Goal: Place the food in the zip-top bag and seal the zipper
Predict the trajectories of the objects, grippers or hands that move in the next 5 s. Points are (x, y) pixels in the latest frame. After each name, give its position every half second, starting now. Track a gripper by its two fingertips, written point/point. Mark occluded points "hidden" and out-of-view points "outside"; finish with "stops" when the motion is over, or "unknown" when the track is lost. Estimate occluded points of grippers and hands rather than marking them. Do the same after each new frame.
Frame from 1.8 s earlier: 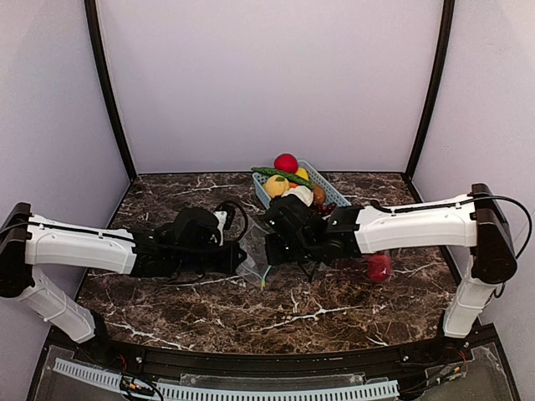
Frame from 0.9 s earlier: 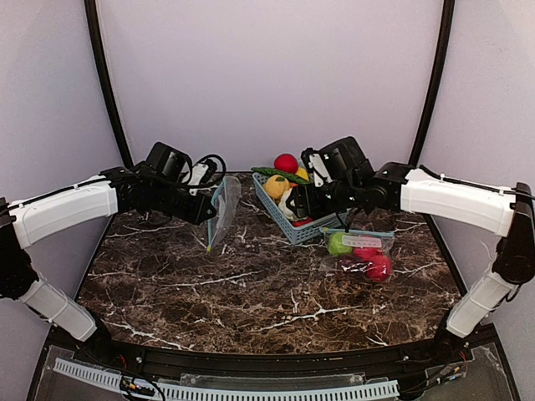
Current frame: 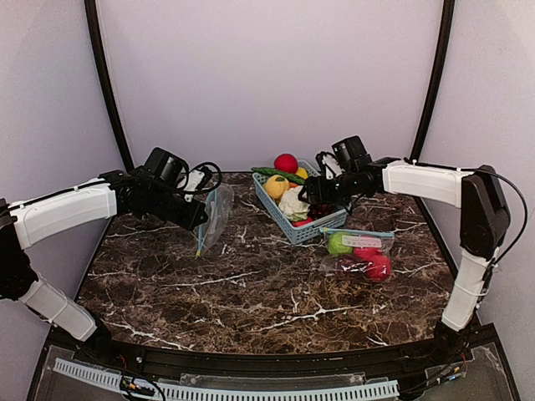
clear zip-top bag with blue zipper: (216, 218) (216, 219) (217, 219) (217, 219) (217, 220) (218, 220) (218, 221) (219, 221) (220, 222) (222, 224) (224, 227)
white cauliflower: (295, 203) (294, 203) (307, 191) (323, 188) (325, 198) (327, 199) (332, 201) (336, 202) (342, 206) stops
yellow-orange peach: (277, 187) (277, 187) (277, 187) (277, 187) (277, 187) (277, 188) (278, 189) (280, 190) (286, 197) (286, 199) (293, 208)
red apple: (302, 225) (302, 225) (302, 225) (302, 225) (302, 225) (302, 225) (303, 226) (303, 226) (308, 229) (307, 228) (305, 210)
green cucumber: (283, 176) (283, 176) (281, 176) (282, 175) (283, 174) (283, 174) (283, 176) (283, 178) (285, 185) (287, 185) (288, 195)
robot's left gripper: (206, 219)/(206, 219) (207, 220)/(207, 220) (207, 220)/(207, 220) (207, 220)/(207, 220) (208, 220)/(208, 220) (208, 221)/(208, 221) (208, 221)/(208, 221) (209, 222)/(209, 222) (210, 223)/(210, 223) (212, 225)/(212, 225) (214, 228)/(214, 228)
robot's right gripper: (300, 197)/(323, 199) (290, 199)/(309, 204) (306, 189)/(316, 193) (322, 189)/(333, 194) (336, 176)/(363, 184) (298, 202)/(318, 201) (292, 212)/(311, 208) (295, 227)/(312, 221) (298, 235)/(315, 229) (296, 235)/(312, 230) (299, 207)/(314, 203)

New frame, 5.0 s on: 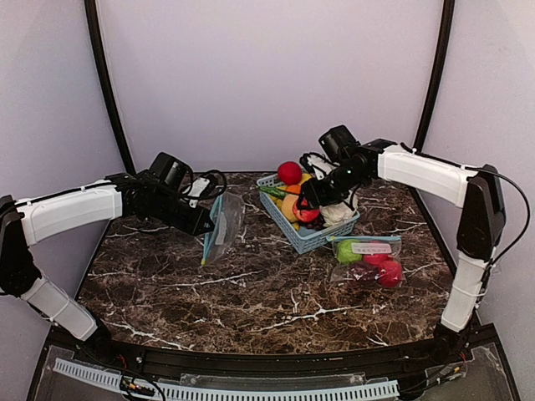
clear zip-top bag with blue zipper: (223, 226) (238, 239) (245, 244) (247, 246) (247, 247) (246, 249) (247, 254) (253, 255) (259, 255) (274, 270) (275, 276)
red apple: (306, 210) (284, 218) (294, 216) (314, 222) (307, 231) hidden hidden (307, 231) hidden hidden hidden
robot's left gripper: (213, 228)/(213, 228) (227, 240)/(227, 240) (239, 246)/(239, 246) (241, 248)/(241, 248) (242, 250)/(242, 250) (242, 249)/(242, 249) (248, 254)/(248, 254) (248, 253)/(248, 253) (239, 237)/(249, 246) (249, 215)/(262, 235) (259, 224)/(272, 243)
robot's right gripper: (298, 207)/(314, 204) (285, 212)/(298, 209) (290, 210)/(306, 209) (304, 210)/(334, 207) (260, 213)/(289, 208) (245, 232)/(271, 227) (253, 229)/(273, 221) (259, 227)/(259, 227) (261, 228)/(262, 228) (264, 243)/(264, 243) (264, 245)/(264, 245)

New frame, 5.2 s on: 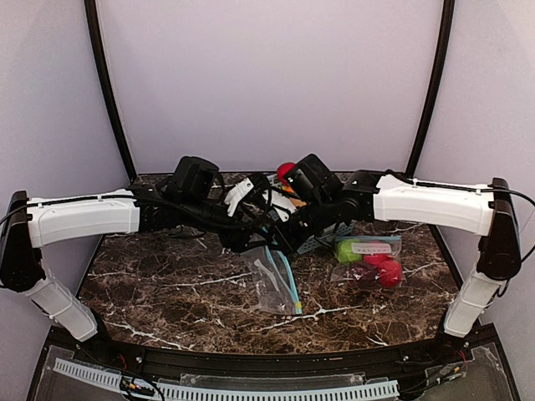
clear zip-top bag with blue zipper: (275, 277) (274, 271) (272, 264) (256, 252) (240, 242) (242, 245) (243, 247) (252, 249) (268, 251) (277, 254) (276, 257)
yellow-orange peach: (294, 210) hidden hidden hidden (294, 210) (294, 210) (295, 211) (292, 213) (285, 216) (275, 224) (270, 236)
robot's left gripper: (261, 225)/(271, 241) (266, 235)/(268, 240) (265, 239)/(265, 239) (242, 215)/(242, 215) (231, 216)/(231, 216) (233, 218)/(233, 218) (234, 221)/(234, 221) (240, 219)/(240, 219) (255, 208)/(255, 208) (256, 228)/(256, 228) (256, 232)/(256, 232)
robot's right gripper: (264, 246)/(264, 246) (267, 247)/(267, 247) (263, 250)/(269, 244) (283, 215)/(307, 202) (302, 222)/(322, 217) (292, 215)/(320, 211) (283, 211)/(307, 208) (293, 197)/(313, 195) (302, 188)/(317, 185) (263, 224)/(277, 222) (260, 234)/(277, 235)

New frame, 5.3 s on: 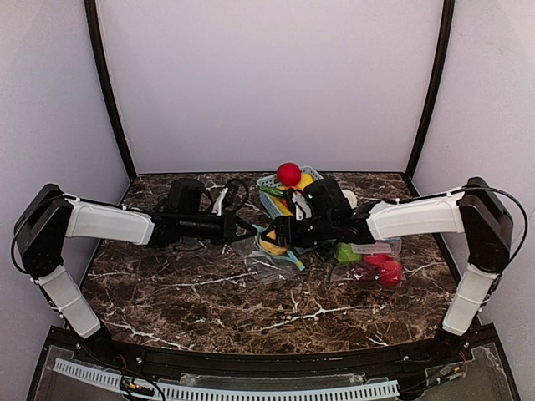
clear zip-top bag with blue zipper: (273, 257) (256, 257) (253, 257) (251, 257) (247, 257) (244, 257) (242, 253) (242, 253) (252, 245) (264, 234) (271, 234)
yellow-orange peach: (273, 241) (271, 255) (267, 256) (260, 255) (254, 256) (249, 256) (247, 254) (247, 254) (254, 244) (264, 232) (272, 234)
robot's left gripper: (256, 233)/(256, 233) (258, 234)/(258, 234) (259, 235)/(259, 235) (250, 239)/(250, 239) (249, 238)/(249, 238) (248, 238)/(248, 238) (241, 233)/(241, 233) (241, 234)/(241, 234) (240, 234)/(240, 234) (237, 199)/(237, 199) (264, 204)/(264, 204)
robot's right gripper: (263, 237)/(281, 239) (259, 252)/(276, 253) (252, 255)/(271, 253) (258, 256)/(278, 253) (259, 253)/(270, 252) (252, 255)/(265, 252) (271, 263)/(286, 259) (267, 269)/(278, 265) (265, 270)/(267, 270) (279, 221)/(280, 220) (291, 253)/(292, 252)

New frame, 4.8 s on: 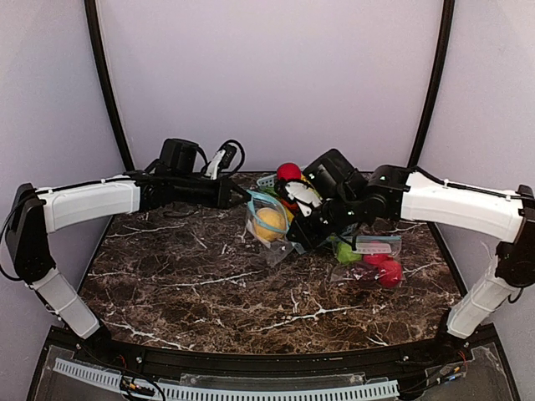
clear zip-top bag with blue zipper: (272, 227) (271, 244) (264, 256) (266, 256) (260, 256) (256, 258) (251, 255) stops
yellow-orange peach: (269, 224) (277, 250) (261, 260) (262, 261) (255, 263) (251, 269) (247, 268) stops
robot's left gripper: (249, 198)/(249, 198) (266, 217)/(266, 217) (263, 234)/(263, 234) (266, 236)/(266, 236) (267, 235)/(267, 235) (267, 234)/(267, 234) (253, 230)/(253, 230) (247, 228)/(247, 228) stops
robot's right gripper: (289, 236)/(290, 236) (296, 249)/(297, 248) (296, 258)/(312, 250) (272, 242)/(279, 240) (257, 248)/(265, 246) (250, 259)/(258, 257) (261, 241)/(279, 234) (299, 219)/(323, 214) (295, 224)/(315, 220) (298, 231)/(317, 226) (299, 230)/(314, 227)

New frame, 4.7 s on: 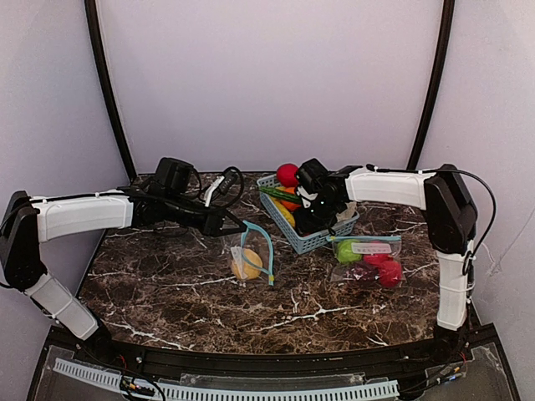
clear zip-top bag with blue zipper: (248, 253) (248, 253) (268, 249) (293, 260) (290, 265) (288, 264) (284, 265) (282, 265) (279, 266) stops
yellow-orange peach: (246, 264) (246, 264) (268, 262) (296, 273) (295, 276) (293, 276) (291, 277) (288, 279) (283, 281) stops
red apple: (307, 231) (307, 230) (317, 207) (321, 213) (294, 238) (286, 250) (282, 251) (280, 252) stops
robot's left gripper: (245, 228)/(245, 228) (245, 229)/(245, 229) (264, 222)/(264, 222) (281, 238)/(281, 238) (272, 243)/(272, 243) (269, 242)/(270, 242) (269, 243)/(269, 243) (262, 244)/(262, 244) stops
robot's right gripper: (299, 231)/(315, 227) (300, 230)/(314, 226) (315, 199)/(330, 197) (323, 205)/(336, 203) (293, 234)/(304, 229) (285, 248)/(298, 243) (275, 250)/(288, 247) (268, 255)/(284, 251) (273, 243)/(299, 234) (305, 252)/(320, 249) (300, 260)/(311, 257)

